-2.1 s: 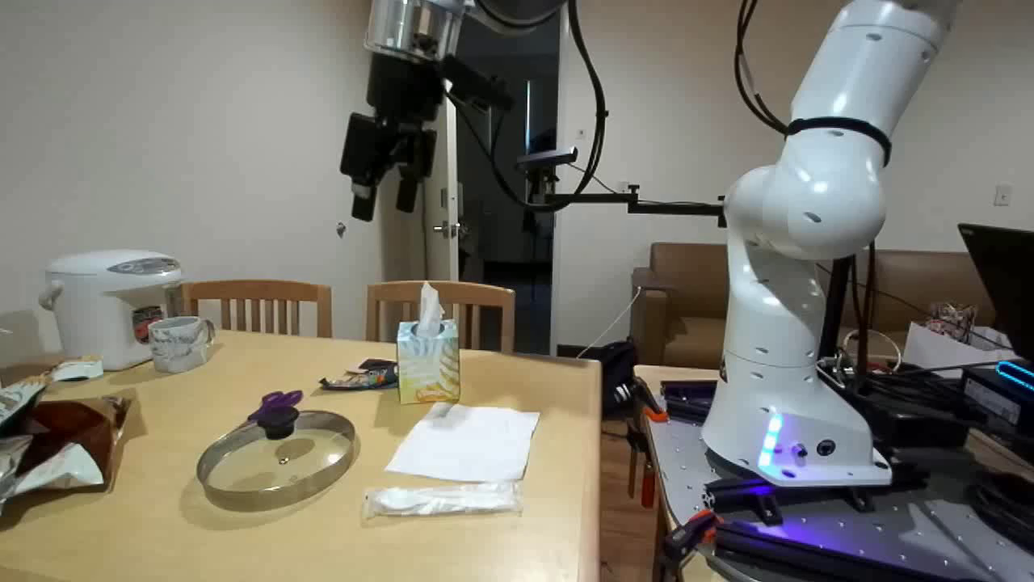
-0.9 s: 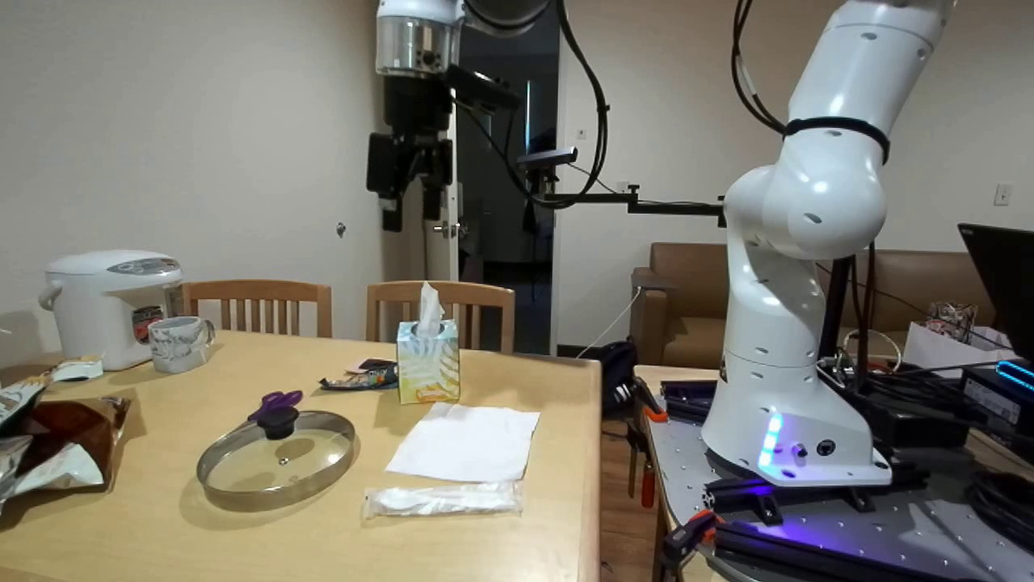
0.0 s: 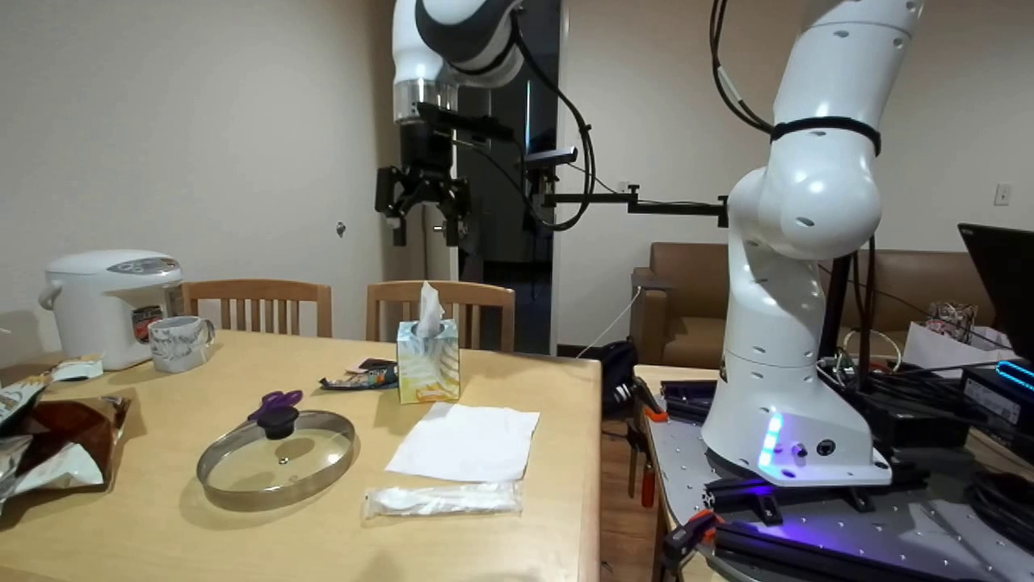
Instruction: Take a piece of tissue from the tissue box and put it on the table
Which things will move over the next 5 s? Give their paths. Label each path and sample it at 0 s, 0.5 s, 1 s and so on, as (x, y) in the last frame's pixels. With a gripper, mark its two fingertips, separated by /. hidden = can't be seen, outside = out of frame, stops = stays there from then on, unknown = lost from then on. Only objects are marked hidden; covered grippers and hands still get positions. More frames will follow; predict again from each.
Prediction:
gripper: (451, 247)/(403, 247) (460, 254)/(408, 255) (476, 265)/(426, 271) (477, 260)/(428, 264) (462, 242)/(412, 238) (454, 240)/(403, 236) (451, 244)/(401, 248) (462, 264)/(415, 269) (455, 289)/(410, 291) (457, 291)/(413, 292) (444, 303)/(419, 304)

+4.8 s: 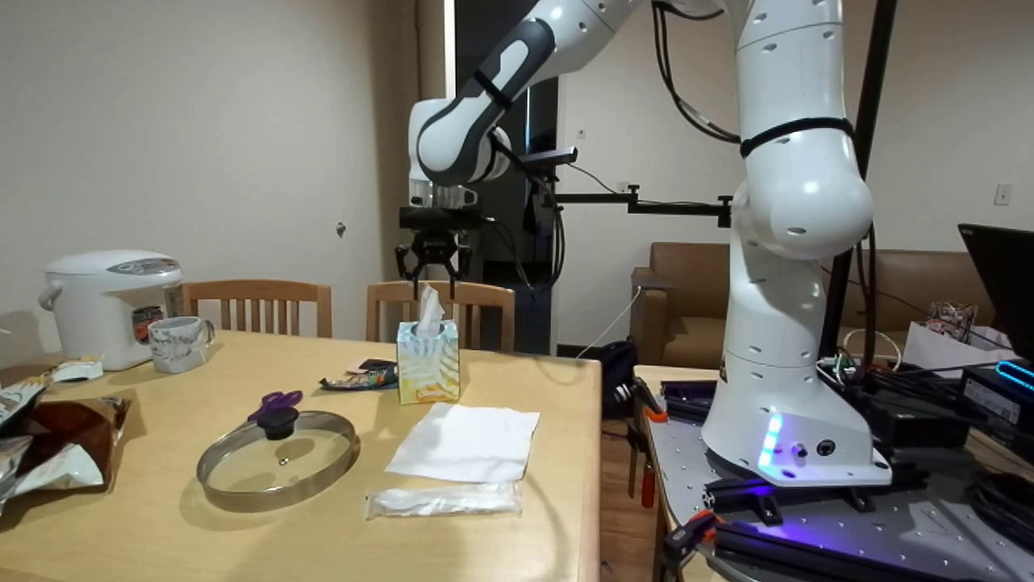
white tissue: (430, 312) (430, 313) (431, 307) (431, 290) (429, 271) (423, 252) (417, 248) (406, 261) (398, 299) (408, 339) (421, 365)
gripper: (451, 298)/(418, 298) (435, 307)/(424, 307) (423, 295)/(423, 295) (422, 268)/(422, 268) (423, 230)/(422, 230) (419, 203)/(419, 203) (414, 194)/(413, 193) (407, 213)/(406, 213) (388, 257)/(388, 257) (402, 300)/(401, 300) (421, 323)/(421, 323)

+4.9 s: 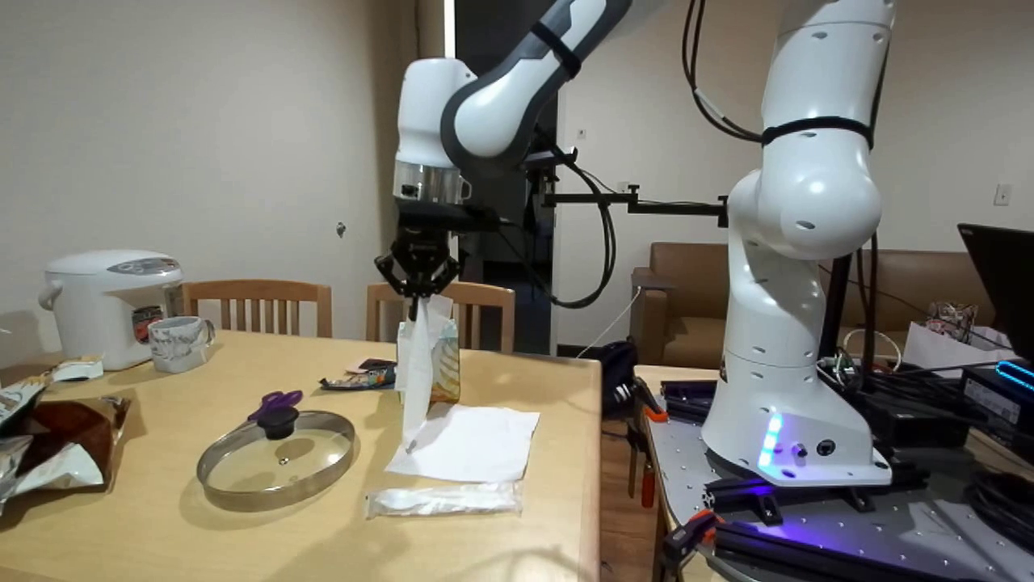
white tissue: (420, 360) (425, 377) (430, 394) (435, 406) (439, 408) (444, 410) (450, 410) (451, 404) (431, 378) (412, 354) (411, 359)
gripper: (416, 319)/(415, 319) (430, 333)/(429, 333) (434, 363)/(433, 363) (449, 377)/(449, 377) (474, 374)/(467, 376) (489, 367)/(457, 378) (502, 359)/(451, 376) (513, 358)/(460, 369) (463, 333)/(410, 327) (454, 329)/(401, 317) (461, 334)/(410, 322)

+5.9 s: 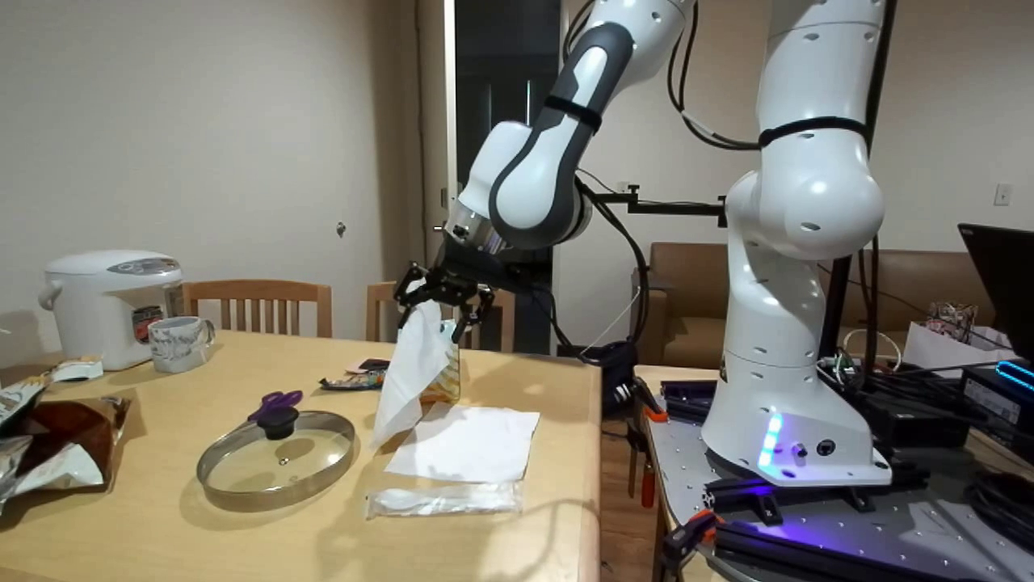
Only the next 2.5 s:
white tissue: (410, 369) (429, 386) (454, 398) (469, 397) stops
gripper: (452, 341)/(402, 327) (489, 361)/(438, 358) (532, 350)/(482, 359) (531, 342)/(479, 351) (526, 341)/(473, 348) (520, 340)/(468, 347)

